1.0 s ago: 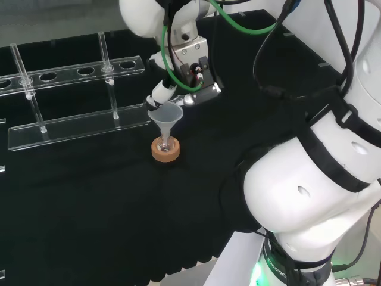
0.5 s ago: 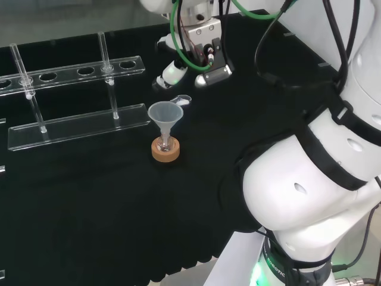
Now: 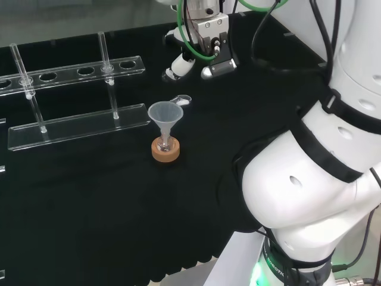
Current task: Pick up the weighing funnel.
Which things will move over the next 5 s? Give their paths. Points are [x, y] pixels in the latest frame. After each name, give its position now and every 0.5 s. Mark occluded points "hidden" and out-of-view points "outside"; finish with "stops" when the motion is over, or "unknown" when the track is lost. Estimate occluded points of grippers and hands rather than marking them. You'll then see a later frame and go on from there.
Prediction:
robot's hand: [173, 60] [178, 68] [179, 78] [179, 86] [182, 93] [184, 97] [179, 98] [175, 98] [177, 100] stops

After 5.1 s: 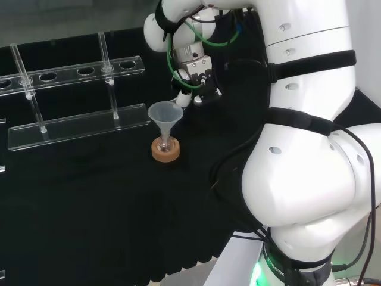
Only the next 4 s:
robot's hand: [178, 101] [182, 102] [181, 102] [183, 102] [189, 104] [185, 104] [184, 104] [191, 106] [196, 95]

